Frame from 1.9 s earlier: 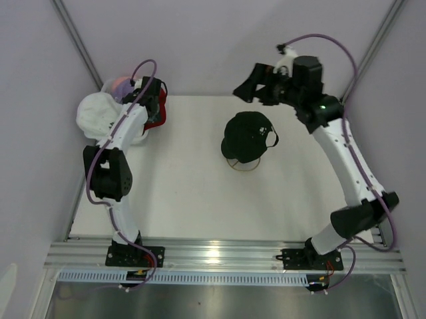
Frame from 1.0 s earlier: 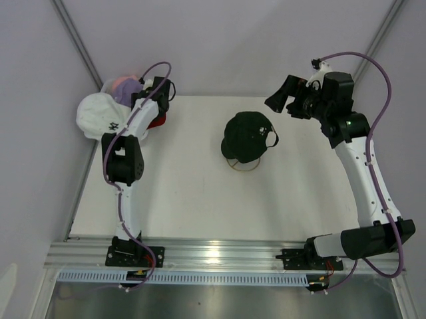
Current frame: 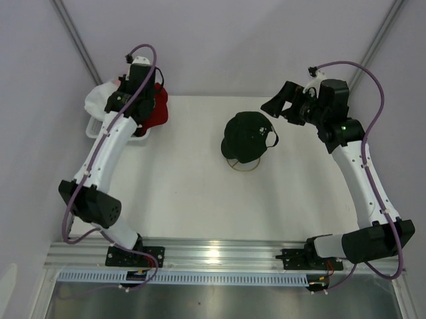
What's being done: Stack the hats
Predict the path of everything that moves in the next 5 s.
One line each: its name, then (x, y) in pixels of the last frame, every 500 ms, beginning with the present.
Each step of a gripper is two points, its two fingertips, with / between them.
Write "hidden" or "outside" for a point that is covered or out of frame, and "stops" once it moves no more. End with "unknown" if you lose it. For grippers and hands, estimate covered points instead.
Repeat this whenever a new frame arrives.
white NY cap: (110, 103) (150, 114) (187, 107) (195, 96) (201, 103) (210, 108) (201, 96) (200, 80) (212, 75) (215, 76) (214, 80)
robot's left gripper: (122, 101)/(122, 101) (162, 118)/(162, 118) (193, 120)/(193, 120) (199, 114)/(199, 114) (202, 120)/(202, 120) (207, 123)/(207, 123) (203, 119)/(210, 127) (154, 121)/(184, 116) (179, 147)/(180, 127) (192, 131)/(186, 113) (207, 118)/(199, 101)
robot's right gripper: (263, 107)/(281, 112) (259, 90)/(274, 97) (219, 105)/(232, 113) (204, 110)/(216, 123) (229, 98)/(239, 112) (211, 98)/(222, 111) (208, 95)/(208, 95) (204, 74)/(204, 74) (217, 79)/(217, 79) (238, 76)/(238, 76) (228, 86)/(228, 86)

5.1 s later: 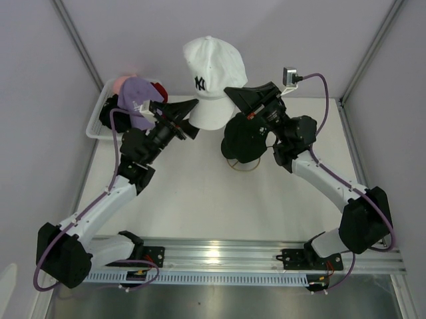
white NY cap: (214, 80) (216, 77) (229, 80) (254, 103) (257, 120) (248, 124) (240, 134) (235, 137) (234, 137) stops
robot's left gripper: (206, 113)/(198, 100) (192, 97)/(192, 97) (203, 89)/(203, 89) (238, 110)/(238, 110) (233, 120)/(233, 120) (225, 118)/(225, 118) (216, 130)/(216, 130) (212, 139)/(212, 139) (211, 139)/(211, 139) (202, 147)/(207, 137) (171, 128)/(187, 117)
robot's right gripper: (226, 87)/(226, 87) (225, 88)/(225, 87) (258, 120)/(273, 115) (291, 119)/(313, 126) (285, 123)/(307, 130) (282, 125)/(305, 131) (279, 129)/(301, 135) (277, 129)/(299, 136) (275, 130)/(296, 136) (271, 131)/(292, 137) (268, 125)/(293, 129)

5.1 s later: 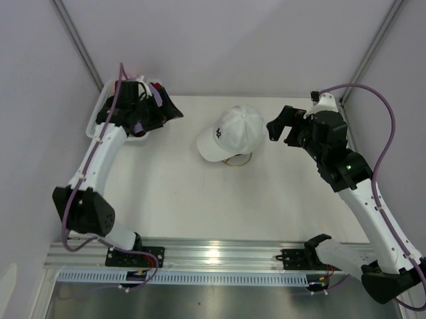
purple LA cap: (141, 103) (141, 103) (141, 103) (141, 103) (141, 103) (140, 103) (142, 106) (145, 111) (149, 116) (182, 164) (185, 177)
robot's left gripper: (163, 125)/(182, 115) (131, 117)/(156, 112) (110, 126)/(130, 114) (144, 127)/(161, 116) (150, 105)/(167, 101) (148, 112)/(164, 114) (149, 112)/(156, 114) (141, 108)/(141, 108) (133, 81)/(133, 81) (174, 64)/(174, 64) (157, 173)/(181, 168)
robot's right gripper: (269, 124)/(293, 127) (270, 116)/(293, 122) (271, 121)/(294, 127) (264, 115)/(286, 120) (265, 114)/(287, 119) (268, 113)/(290, 118) (268, 113)/(289, 119) (266, 113)/(287, 119) (264, 110)/(283, 115) (260, 92)/(274, 100) (260, 104)/(276, 111)

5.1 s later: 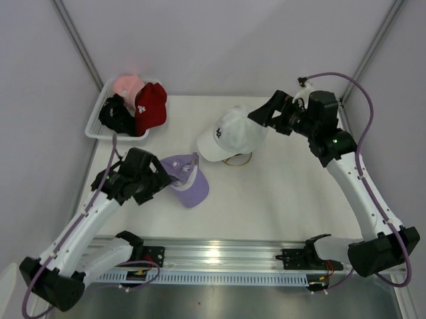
purple LA cap: (184, 179) (183, 179) (183, 179) (178, 177) (161, 163) (137, 131) (165, 116) (205, 95) (219, 90) (227, 100) (238, 108)
robot's left gripper: (153, 196)/(172, 183) (134, 199)/(146, 177) (116, 206)/(126, 182) (112, 204)/(123, 182) (121, 198)/(130, 177) (138, 177)/(137, 158) (143, 155)/(139, 137) (169, 154)/(166, 134) (192, 146)/(187, 122) (218, 143)/(212, 121) (213, 120)/(213, 120)
robot's right gripper: (249, 115)/(265, 122) (182, 159)/(202, 166) (157, 171)/(177, 180) (152, 169)/(165, 175) (148, 145)/(148, 145) (136, 118)/(136, 118) (164, 107)/(164, 107) (209, 73)/(209, 73) (218, 85)/(218, 85) (239, 97)/(239, 97) (248, 119)/(248, 119)

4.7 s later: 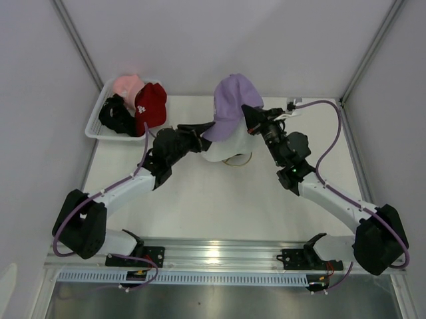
white NY cap: (232, 134) (232, 135) (232, 135) (232, 135) (232, 136) (228, 141) (218, 147) (217, 150) stops
purple LA cap: (234, 106) (242, 109) (237, 100) (241, 109) (249, 111) (232, 129) (219, 136) (216, 142) stops
robot's left gripper: (217, 132)/(214, 123) (216, 112)/(216, 112) (205, 102)/(205, 102) (217, 110)/(217, 110) (226, 112)/(226, 112) (205, 123)/(205, 123) (198, 144)/(198, 144) (194, 152)/(195, 151) (149, 141)/(164, 129) (133, 130)/(147, 114) (163, 133)/(168, 117)
robot's right gripper: (245, 104)/(245, 104) (253, 124)/(253, 124) (257, 142)/(277, 141) (265, 145)/(287, 145) (269, 144)/(291, 145) (274, 143)/(296, 145) (271, 144)/(294, 147) (269, 147)/(291, 149) (267, 145)/(290, 147) (271, 130)/(295, 133) (272, 132)/(295, 135)

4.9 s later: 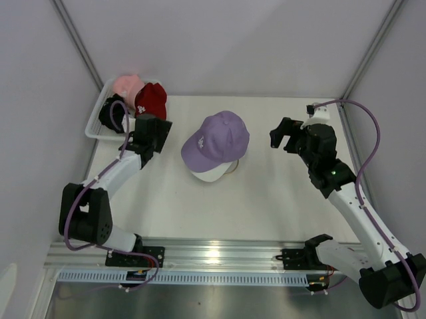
red LA cap: (150, 108) (150, 108) (150, 108) (150, 108) (150, 108) (150, 106) (148, 102) (145, 60) (187, 52) (232, 84) (226, 115)
pink cap: (128, 91) (128, 91) (128, 91) (128, 91) (128, 91) (127, 91) (127, 89) (131, 85) (132, 105) stops
robot's left gripper: (163, 140)/(169, 123) (163, 129)/(167, 113) (161, 121)/(164, 105) (161, 126)/(164, 109) (161, 133)/(164, 116) (158, 127)/(160, 114) (157, 108)/(157, 108) (148, 70)/(148, 70) (184, 59)/(184, 59) (226, 103)/(226, 103) (217, 134)/(217, 134)
robot's right gripper: (272, 132)/(295, 135) (274, 134)/(297, 137) (272, 134)/(293, 138) (268, 134)/(289, 137) (267, 134)/(287, 137) (266, 135)/(287, 139) (266, 134)/(286, 137) (270, 128)/(291, 132) (271, 118)/(291, 125) (289, 114)/(307, 125) (294, 116)/(312, 129)

